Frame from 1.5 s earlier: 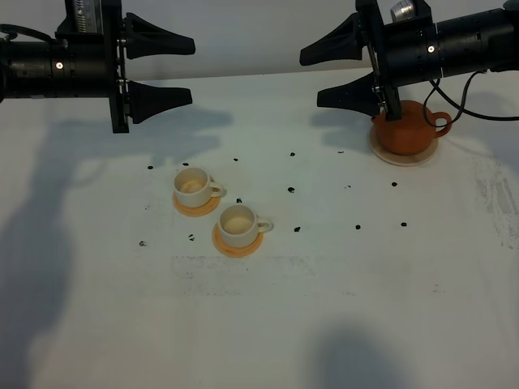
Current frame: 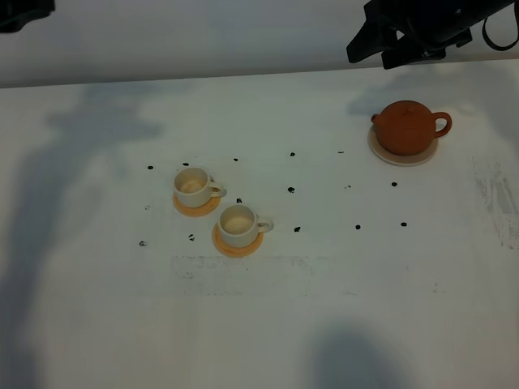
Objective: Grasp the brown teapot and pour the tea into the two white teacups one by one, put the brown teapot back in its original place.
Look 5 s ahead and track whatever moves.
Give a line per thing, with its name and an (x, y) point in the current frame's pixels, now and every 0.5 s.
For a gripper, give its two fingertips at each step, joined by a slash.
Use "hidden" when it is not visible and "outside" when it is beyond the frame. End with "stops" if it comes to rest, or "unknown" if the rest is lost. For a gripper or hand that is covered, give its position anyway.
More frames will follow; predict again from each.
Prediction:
right gripper: (350, 59)/(385, 65) (354, 58)/(389, 62) (357, 58)/(392, 59) (379, 63)/(417, 59) (407, 71)/(448, 60) (403, 99)/(441, 88) (406, 100)/(445, 90) (425, 58)/(466, 50) (427, 82)/(431, 84) (434, 87)/(438, 90) (439, 94)/(444, 98)

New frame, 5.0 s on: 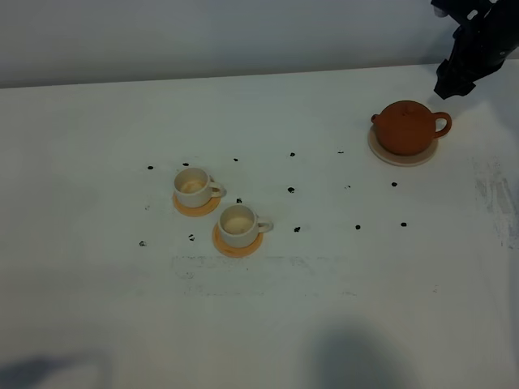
right gripper: (439, 94)/(444, 98) (441, 104)/(446, 108) (443, 114)/(449, 118) (447, 117)/(453, 122) (457, 97)/(463, 101) (468, 76)/(473, 79) (474, 62)/(479, 66) (464, 86)/(468, 91) (454, 111)/(457, 116) (443, 133)/(446, 139) (434, 144)/(437, 150)

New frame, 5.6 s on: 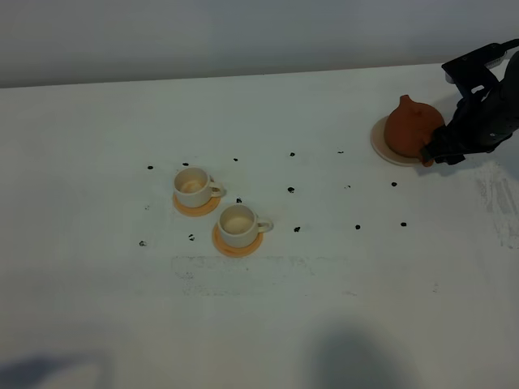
right gripper: (423, 152)/(426, 158) (419, 150)/(423, 157) (424, 148)/(428, 155) (443, 135)/(462, 138) (438, 128)/(478, 127) (415, 139)/(454, 136) (404, 140)/(444, 135) (400, 147)/(439, 140) (398, 154)/(435, 147) (399, 156)/(435, 151) (400, 157)/(434, 152)

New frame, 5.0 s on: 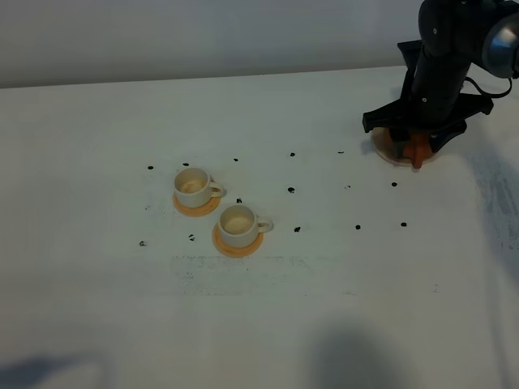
brown teapot: (414, 131) (410, 131) (410, 128) (409, 114) (405, 99) (391, 84) (341, 133) (295, 180) (292, 196) (284, 206) (288, 206)
right gripper: (399, 157)/(435, 152) (413, 156)/(424, 153) (414, 152)/(425, 150) (416, 137)/(426, 134) (415, 123)/(424, 121) (402, 118)/(411, 115) (360, 168)/(368, 165) (322, 206)/(328, 201) (323, 214)/(329, 209) (317, 219)/(323, 212) (322, 216)/(327, 209)

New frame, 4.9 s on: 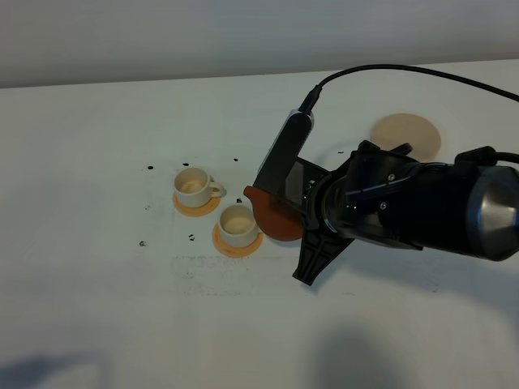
brown teapot: (286, 208) (290, 209) (290, 214) (291, 211) (294, 208) (294, 205) (291, 207) (294, 201) (295, 199) (290, 194) (287, 194)
right gripper: (320, 218)/(325, 211) (324, 218)/(329, 211) (325, 224)/(329, 216) (326, 222)/(329, 215) (328, 219)/(331, 212) (328, 217)/(330, 210) (326, 219)/(327, 211) (328, 213)/(330, 205) (329, 211)/(330, 203) (325, 206)/(326, 198) (322, 206)/(322, 198)

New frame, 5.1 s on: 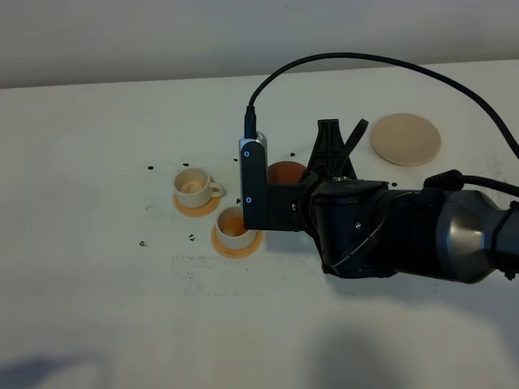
brown teapot: (286, 194) (285, 193) (285, 189) (285, 185) (286, 180) (286, 176) (287, 173) (287, 173) (287, 172) (285, 173) (283, 175)
right gripper: (321, 207)/(321, 199) (320, 206)/(319, 198) (320, 203)/(319, 194) (320, 199)/(319, 191) (321, 196)/(319, 188) (321, 192)/(319, 184) (322, 190)/(319, 182) (322, 190)/(319, 181) (322, 189)/(319, 181) (320, 190)/(318, 182) (318, 191)/(317, 183)

